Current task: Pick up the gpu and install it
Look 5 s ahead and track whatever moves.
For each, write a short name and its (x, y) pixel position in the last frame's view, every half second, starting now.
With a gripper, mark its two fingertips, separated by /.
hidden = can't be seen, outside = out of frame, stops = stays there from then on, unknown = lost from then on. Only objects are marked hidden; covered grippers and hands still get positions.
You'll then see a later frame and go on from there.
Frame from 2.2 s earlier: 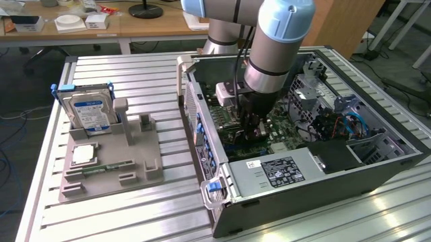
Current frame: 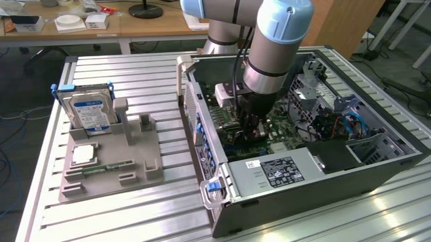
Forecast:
gripper: (242, 137)/(244, 142) (242, 137)/(244, 142) (242, 137)/(244, 142) (241, 137)/(244, 142) (241, 135)/(244, 143) (242, 133)/(245, 141) (243, 130)/(246, 138) (243, 128)/(247, 136) (244, 125)/(248, 133) stops

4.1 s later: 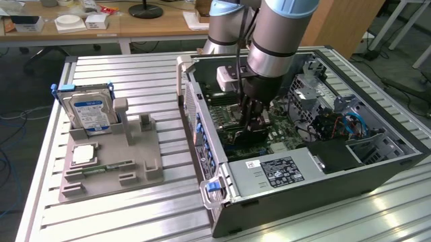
gripper: (244, 125)/(248, 133) (244, 123)/(248, 131) (245, 122)/(249, 130) (247, 126)/(247, 126) (247, 126)/(247, 126) (247, 126)/(247, 126) (246, 126)/(246, 126) (242, 127)/(242, 127) (237, 127)/(237, 127) (231, 127)/(231, 127) (228, 127)/(228, 127)

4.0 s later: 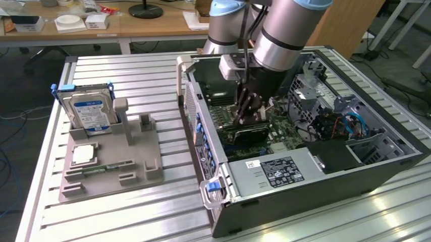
gripper: (237, 127)/(237, 127) (231, 127)/(231, 127) (228, 127)/(228, 127) (224, 127)/(224, 127) (224, 126)/(224, 126) (223, 126)/(223, 126) (221, 124)/(221, 124) (218, 124)/(218, 124) stops

